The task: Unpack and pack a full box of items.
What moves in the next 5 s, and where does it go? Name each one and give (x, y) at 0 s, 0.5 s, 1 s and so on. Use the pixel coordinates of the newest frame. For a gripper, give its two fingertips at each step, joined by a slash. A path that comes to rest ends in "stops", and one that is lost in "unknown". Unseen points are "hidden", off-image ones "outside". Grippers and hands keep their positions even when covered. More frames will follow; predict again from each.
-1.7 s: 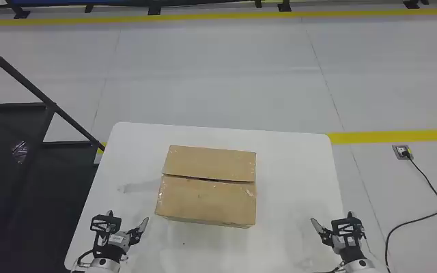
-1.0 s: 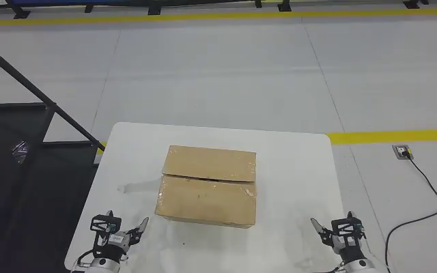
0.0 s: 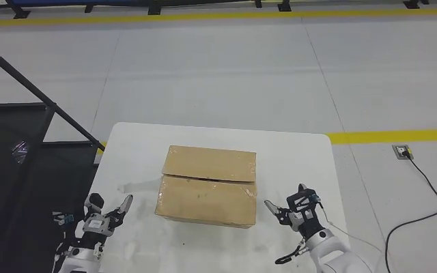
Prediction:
cardboard box: (208, 186) (208, 186) (207, 187) (206, 187) (206, 193) (205, 199) (204, 202) (204, 198) (204, 193) stops
robot's left gripper: (93, 195)/(133, 196) (100, 187)/(137, 187) (102, 188)/(137, 187) (105, 184)/(140, 186) (124, 198)/(153, 222) (133, 212)/(160, 239) (135, 211)/(162, 238) (137, 212)/(165, 240) (139, 216)/(167, 243) (135, 209)/(164, 234) (111, 198)/(147, 202)
robot's right gripper: (263, 204)/(302, 186) (265, 196)/(275, 182) (259, 198)/(257, 187) (274, 224)/(252, 201) (253, 267)/(244, 231) (267, 215)/(254, 199) (255, 193)/(246, 198) (251, 160)/(244, 169) (242, 130)/(251, 138) (240, 131)/(247, 138) (230, 154)/(231, 150)

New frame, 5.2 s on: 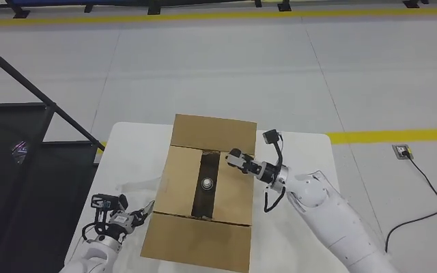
robot's left gripper: (121, 197)/(156, 202) (128, 197)/(163, 206) (125, 201)/(159, 211) (138, 202)/(172, 227) (128, 194)/(165, 207) (97, 205)/(135, 206) (101, 207)/(136, 208) (85, 184)/(126, 196) (172, 188)/(204, 213) (188, 197)/(217, 218) (218, 198)/(242, 205)
robot's right gripper: (228, 158)/(230, 155) (201, 165)/(211, 169) (192, 163)/(199, 173) (185, 152)/(187, 163) (169, 160)/(168, 163) (181, 178)/(176, 168) (190, 193)/(181, 177) (205, 201)/(195, 175) (266, 207)/(261, 169) (272, 208)/(268, 171) (302, 212)/(296, 173)

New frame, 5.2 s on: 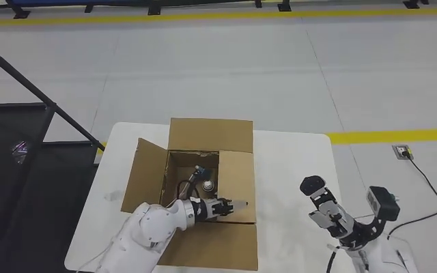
white bottle with teal label: hidden hidden hidden (227, 182) (227, 182) (227, 182) (228, 182) (228, 182) (245, 182) (312, 182) (317, 186)
robot's left gripper: (226, 198)/(248, 204) (241, 185)/(267, 197) (268, 189)/(299, 201) (258, 174)/(288, 188) (163, 173)/(179, 186) (120, 192)/(120, 200) (132, 189)/(130, 195) stops
robot's right gripper: (313, 217)/(306, 177) (326, 213)/(317, 174) (379, 221)/(364, 186) (362, 213)/(352, 178) (247, 192)/(268, 164) (220, 194)/(243, 165) (210, 198)/(237, 169) (219, 191)/(235, 174) (231, 177)/(238, 172) (316, 181)/(325, 182) (315, 184)/(322, 186)

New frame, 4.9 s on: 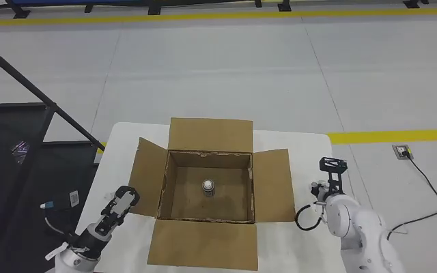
small metal spray can: (208, 188) (208, 188) (208, 188) hidden hidden hidden hidden (284, 188) (315, 214) (316, 220) (311, 220)
white bottle with teal label: (319, 187) (311, 184) stops
robot's left gripper: (132, 189)/(130, 195) (132, 189)/(130, 195) (132, 189)/(130, 195) (116, 185)/(114, 185) (103, 188)/(96, 186) stops
robot's right gripper: (316, 184)/(324, 186) (305, 183)/(332, 187) (302, 160)/(351, 167) (232, 171)/(272, 149) (195, 195)/(221, 164) (198, 198)/(217, 176) (201, 186)/(208, 179) (253, 176)/(265, 172) (322, 215)/(335, 218) (313, 222)/(324, 226) (298, 212)/(337, 223)

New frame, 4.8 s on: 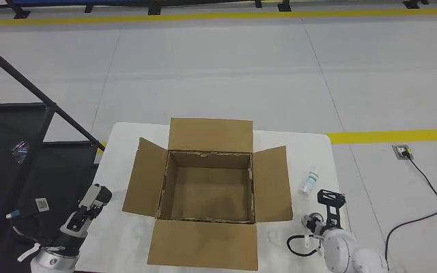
small metal spray can: (311, 220) (311, 220) (311, 220) (311, 220) (311, 220) (311, 220) (311, 220) (311, 220) (312, 220) (321, 204) (274, 180)
robot's right gripper: (303, 217)/(330, 224) (317, 193)/(365, 210) (272, 176)/(311, 174) (256, 179)/(290, 173) (249, 178)/(285, 171) (293, 193)/(344, 196) (309, 203)/(361, 217) (307, 210)/(353, 223) (301, 216)/(341, 226) (316, 210)/(327, 213) (285, 157)/(299, 156)

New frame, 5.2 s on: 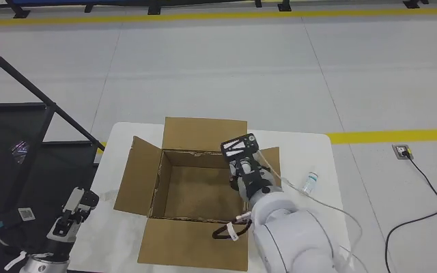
small metal spray can: (239, 171) hidden hidden hidden (204, 188) stops
white bottle with teal label: (310, 183) (310, 183) (310, 183) (310, 183) (310, 183) (310, 183) (310, 183) (310, 183) (316, 169) (292, 154) (244, 162)
robot's right gripper: (235, 164)/(248, 160) (195, 184)/(203, 177) (193, 193)/(209, 181) (176, 181)/(203, 166) (260, 163)/(303, 162) (298, 165)/(337, 174) (300, 174)/(324, 181) (302, 178)/(320, 184) (315, 170)/(321, 173) (299, 143)/(306, 143) (221, 177)/(227, 174)

